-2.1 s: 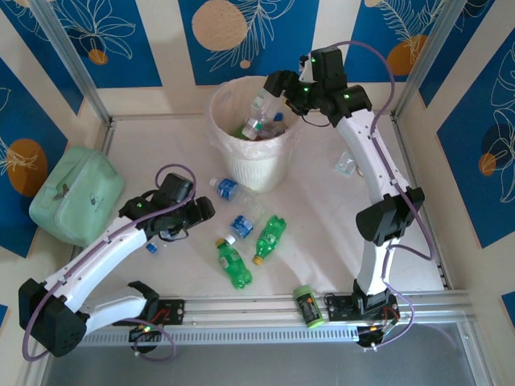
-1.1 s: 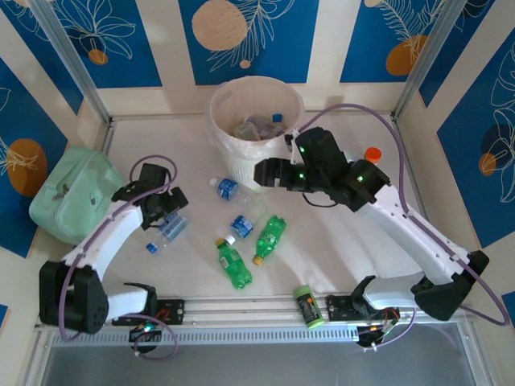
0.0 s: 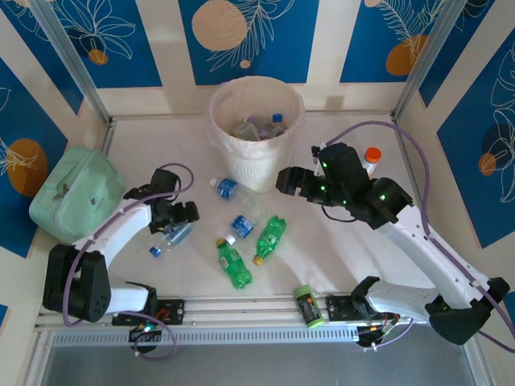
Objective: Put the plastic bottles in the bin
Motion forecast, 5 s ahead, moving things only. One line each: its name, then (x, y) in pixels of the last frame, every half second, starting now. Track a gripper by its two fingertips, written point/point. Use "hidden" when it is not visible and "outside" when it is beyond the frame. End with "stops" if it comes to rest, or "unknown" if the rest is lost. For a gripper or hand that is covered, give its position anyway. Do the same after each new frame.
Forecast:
clear bottle with blue cap: (173, 237) (174, 248) (175, 253) (179, 251) (181, 246) (187, 199) (211, 141) (240, 97) (244, 109) (249, 121) (248, 130)
robot's left gripper: (166, 226)/(192, 218) (169, 234)/(198, 231) (168, 243)/(197, 242) (167, 243)/(190, 240) (172, 239)/(188, 236) (175, 188)/(190, 183) (194, 118)/(207, 111) (231, 86)/(240, 75) (239, 97)/(251, 84) (239, 102)/(257, 85) (204, 94)/(229, 82)
robot's right gripper: (281, 180)/(305, 186) (280, 181)/(304, 188) (277, 181)/(303, 188) (279, 185)/(303, 192) (281, 185)/(302, 191) (280, 179)/(301, 185) (286, 189)/(307, 196) (285, 204)/(305, 211) (279, 217)/(301, 224) (277, 218)/(302, 226) (268, 231)/(294, 237)

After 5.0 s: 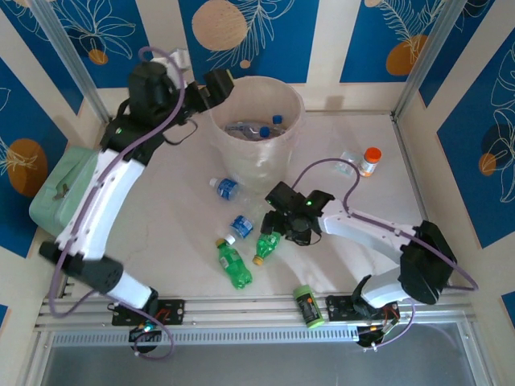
green bottle with yellow cap: (270, 239) (270, 239) (269, 235) (269, 232) (277, 164) (287, 110) (288, 97) (278, 119) (275, 117) (273, 115) (272, 113)
robot's left gripper: (207, 91)/(231, 79) (206, 167)/(226, 159) (207, 185)/(224, 176) (208, 188)/(225, 179) (211, 190)/(227, 181) (208, 197)/(224, 187) (202, 205)/(219, 195) (200, 216)/(220, 205) (203, 243)/(226, 235) (211, 251)/(233, 245) (218, 259)/(241, 255)
robot's right gripper: (270, 230)/(296, 236) (262, 235)/(285, 240) (266, 239)/(284, 243) (263, 232)/(279, 235) (265, 176)/(278, 179) (278, 115)/(292, 120) (280, 94)/(295, 99) (273, 95)/(295, 104) (267, 119)/(291, 123) (275, 186)/(298, 188) (280, 199)/(304, 203)

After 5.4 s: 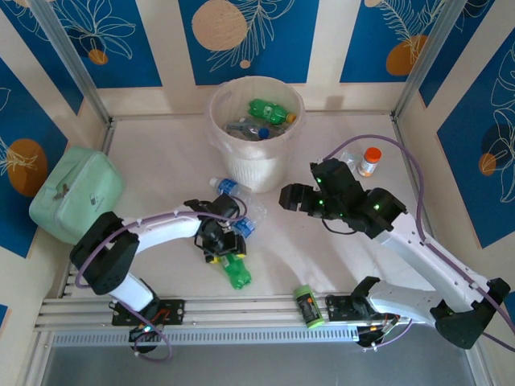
green bottle with yellow cap: (233, 265) (245, 228) (257, 191) (265, 158) (256, 141) (247, 123) (251, 123) (254, 126) stops
robot's left gripper: (222, 261)/(241, 256) (221, 255)/(238, 251) (234, 204)/(249, 203) (256, 142)/(271, 139) (239, 108)/(250, 99) (229, 103)/(245, 90) (214, 110)/(236, 98) (206, 202)/(228, 199) (226, 218)/(249, 226) (231, 217)/(254, 229) (233, 220)/(252, 231)
robot's right gripper: (285, 197)/(308, 201) (288, 194)/(311, 200) (297, 193)/(319, 201) (296, 196)/(318, 204) (286, 203)/(307, 209) (270, 211)/(292, 216) (270, 205)/(293, 210) (275, 202)/(297, 207) (278, 202)/(300, 208) (283, 202)/(305, 209) (284, 202)/(306, 209)

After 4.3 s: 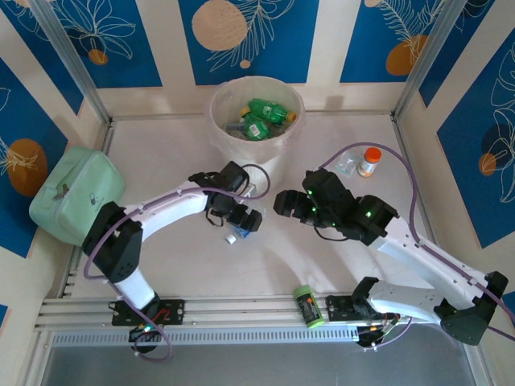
clear bottle with blue label and white cap: (245, 223) (245, 223) (246, 222) (245, 224) (257, 213) (261, 210) (261, 209) (262, 205) (267, 165) (263, 110) (245, 94)
robot's left gripper: (231, 215)/(255, 226) (230, 219)/(252, 231) (235, 222)/(251, 231) (235, 226)/(248, 234) (243, 214)/(255, 222) (250, 211)/(260, 220) (251, 210)/(260, 219) (245, 202)/(264, 220) (181, 171)/(210, 170) (173, 187)/(198, 177) (176, 195)/(197, 182)
robot's right gripper: (280, 202)/(302, 209) (284, 202)/(305, 208) (284, 201)/(306, 208) (289, 198)/(310, 206) (295, 186)/(313, 198) (272, 183)/(291, 192) (266, 185)/(282, 194) (267, 186)/(280, 192) (281, 141)/(292, 150) (284, 87)/(293, 99) (260, 62)/(270, 73)

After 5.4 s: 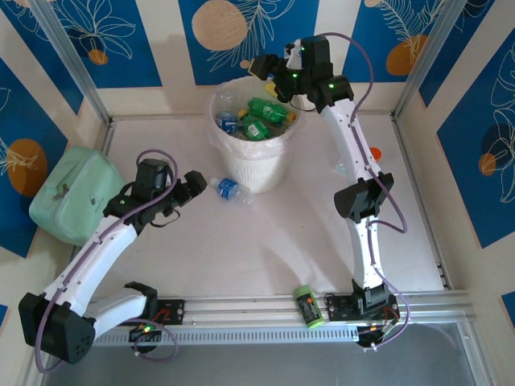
clear bottle with blue label and white cap: (233, 191) (233, 191) (233, 191) (233, 191) (228, 194) (224, 197) (223, 187) (223, 167) (231, 149) (237, 139) (241, 138)
robot's left gripper: (180, 199)/(201, 183) (188, 199)/(200, 179) (202, 188)/(210, 172) (208, 188)/(215, 173) (213, 189)/(218, 178) (211, 189)/(215, 182) (187, 178)/(192, 172) (195, 132)/(200, 127) (218, 121)/(219, 115) (223, 112)/(223, 106) (225, 117)/(225, 104)
robot's right gripper: (250, 71)/(265, 86) (255, 90)/(271, 102) (285, 142)/(302, 151) (296, 162)/(313, 171) (298, 165)/(315, 174) (299, 165)/(316, 174) (301, 167)/(317, 176) (287, 168)/(306, 176) (244, 170)/(265, 169) (237, 162)/(255, 161) (243, 156)/(256, 156)

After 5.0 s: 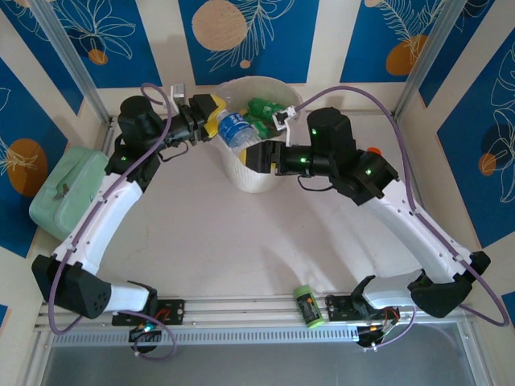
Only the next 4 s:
clear bottle with blue label and white cap: (241, 138) (266, 103) (266, 89) (259, 96) (253, 107) stops
robot's left gripper: (225, 117)/(225, 104) (194, 123)/(209, 106) (182, 152)/(204, 141) (180, 156)/(203, 145) (179, 156)/(201, 145) (156, 155)/(186, 148) (146, 182)/(177, 180) (148, 186)/(177, 187) (146, 184)/(174, 184)
robot's right gripper: (243, 156)/(256, 156) (266, 120)/(280, 125) (262, 99)/(276, 105) (258, 97)/(278, 106) (266, 98)/(287, 106) (308, 156)/(336, 160) (345, 206)/(375, 215) (354, 195)/(381, 205) (329, 180)/(355, 181)

